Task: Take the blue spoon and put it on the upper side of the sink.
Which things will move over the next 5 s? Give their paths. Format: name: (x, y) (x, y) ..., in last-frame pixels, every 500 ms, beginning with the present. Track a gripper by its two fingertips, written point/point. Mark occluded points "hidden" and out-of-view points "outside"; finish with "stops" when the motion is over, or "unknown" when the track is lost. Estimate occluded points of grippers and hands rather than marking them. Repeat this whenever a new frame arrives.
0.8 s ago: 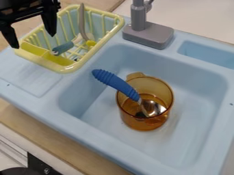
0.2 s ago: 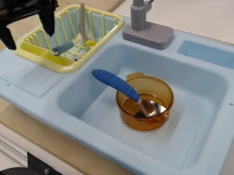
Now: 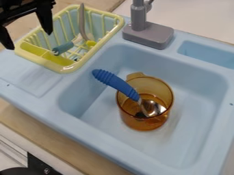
blue-handled metal spoon: (130, 93) (130, 93) (130, 93) (130, 93) (131, 93) (130, 91) (124, 85) (117, 79) (132, 64) (158, 64) (178, 75)
black robot gripper: (12, 49)/(49, 34) (47, 65)/(84, 46) (83, 84)/(116, 63) (97, 91)/(123, 68) (104, 99)/(125, 77) (105, 93)/(119, 75) (97, 83)/(111, 68) (89, 72)/(103, 60) (102, 57)/(114, 45) (127, 58)/(139, 46) (149, 70)/(160, 58)

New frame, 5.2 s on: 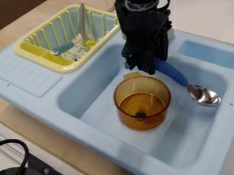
blue-handled metal spoon: (181, 79) (180, 83) (180, 86) (179, 89) (176, 92) (172, 101) stops
transparent amber pot: (142, 102) (143, 101) (143, 101) (142, 101) (136, 100) (131, 100) stops
black robot gripper: (152, 74)/(163, 62) (152, 77)/(165, 66) (152, 79)/(166, 69) (152, 80)/(167, 71) (149, 81)/(166, 72) (146, 80)/(170, 67) (144, 74)/(173, 59) (133, 73)/(165, 59) (114, 77)/(153, 67) (80, 72)/(123, 70) (66, 64)/(106, 60)

